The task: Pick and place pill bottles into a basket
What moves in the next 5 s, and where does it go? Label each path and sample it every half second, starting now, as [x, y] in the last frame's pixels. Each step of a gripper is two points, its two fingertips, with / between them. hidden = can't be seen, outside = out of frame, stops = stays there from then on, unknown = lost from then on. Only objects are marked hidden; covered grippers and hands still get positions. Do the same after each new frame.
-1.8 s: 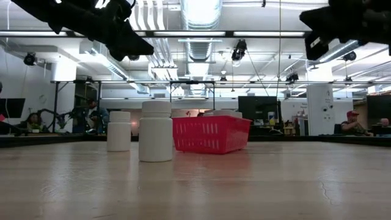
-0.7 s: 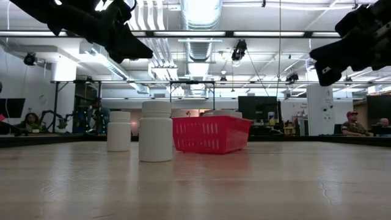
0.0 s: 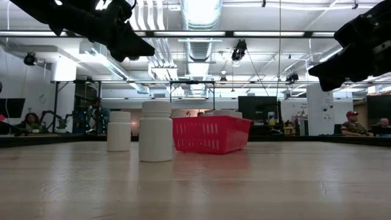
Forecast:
robot's left gripper: [153, 54]/[154, 51] [154, 53]/[154, 50] [154, 59]/[155, 54] [162, 71]/[165, 61] [165, 88]/[167, 82] [174, 102]/[175, 103] [177, 112]/[178, 115] [179, 119]/[181, 123] [178, 122]/[181, 124] [180, 121]/[183, 121] [179, 125]/[182, 123]

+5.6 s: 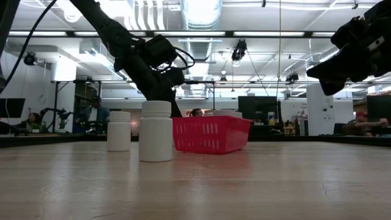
white pill bottle: [172, 131] [172, 131] [172, 131] [177, 116] [183, 86] [192, 74] [197, 91] [199, 100] [201, 107] [203, 114] [202, 120]
robot's left gripper: [179, 126]/[182, 124] [180, 125]/[182, 124] [180, 125]/[182, 124] [183, 111]/[184, 109] [184, 74]/[184, 70] [194, 67]/[191, 61] [202, 84]/[199, 78] [202, 94]/[199, 91] [204, 105]/[201, 102] [207, 106]/[204, 105] [205, 109]/[203, 108]

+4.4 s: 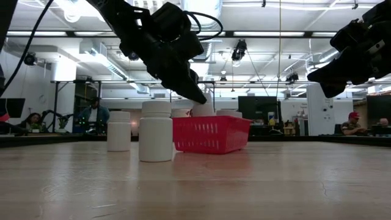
white pill bottle: [203, 113] [202, 119] [201, 122] [199, 124] [202, 123] [206, 129] stops
robot's left gripper: [207, 103]/[204, 101] [205, 109]/[203, 108] [205, 109]/[203, 108] [203, 111]/[201, 111] [206, 112]/[204, 112] [212, 122]/[211, 121] [210, 123]/[209, 123] [212, 119]/[210, 118] [212, 118]/[210, 118] [210, 99]/[208, 97] [208, 88]/[206, 82]

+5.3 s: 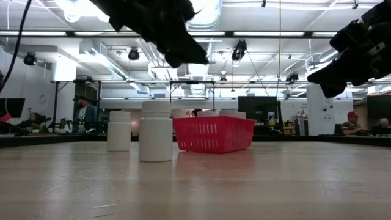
robot's left gripper: [206, 61]/[205, 55] [185, 27]/[185, 27] [157, 26]/[157, 26] [128, 47]/[127, 47] [124, 47]/[124, 46] [125, 51]/[124, 51] [125, 59]/[123, 53] [126, 60]/[122, 51] [125, 59]/[122, 49] [122, 74]/[117, 61] [120, 87]/[112, 78]
robot's right gripper: [309, 80]/[309, 80] [304, 65]/[304, 65] [301, 43]/[301, 43] [297, 38]/[297, 38] [291, 28]/[291, 29] [283, 31]/[282, 33] [282, 33]/[282, 34] [289, 52]/[289, 53] [309, 35]/[308, 36] [312, 38]/[311, 39] [311, 38]/[310, 39]

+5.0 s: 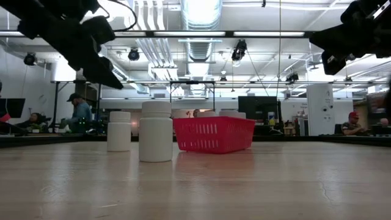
white pill bottle: [119, 131] [119, 131] [119, 131] [119, 131] [119, 131] [120, 131] [141, 108] [160, 82] [173, 75] [195, 85] [192, 96]
robot's left gripper: [120, 87]/[112, 78] [122, 115]/[111, 109] [124, 125]/[113, 119] [126, 125]/[115, 120] [126, 126]/[117, 120] [125, 124]/[119, 121] [144, 105]/[140, 101] [162, 74]/[159, 69] [174, 70]/[170, 65] [199, 80]/[196, 74] [193, 94]/[189, 90]

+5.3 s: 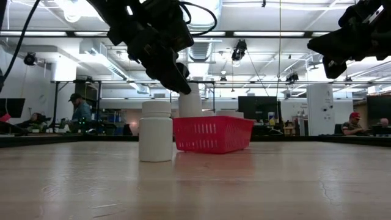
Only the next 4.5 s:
white pill bottle: [190, 103] [189, 115] [189, 122] [189, 129] stops
robot's left gripper: [193, 96]/[189, 92] [192, 106]/[188, 103] [192, 111]/[188, 108] [191, 117]/[187, 114] [191, 117]/[186, 114] [194, 111]/[189, 107] [186, 106]/[180, 101] [183, 65]/[176, 56] [172, 45]/[157, 30] [168, 58]/[151, 44]

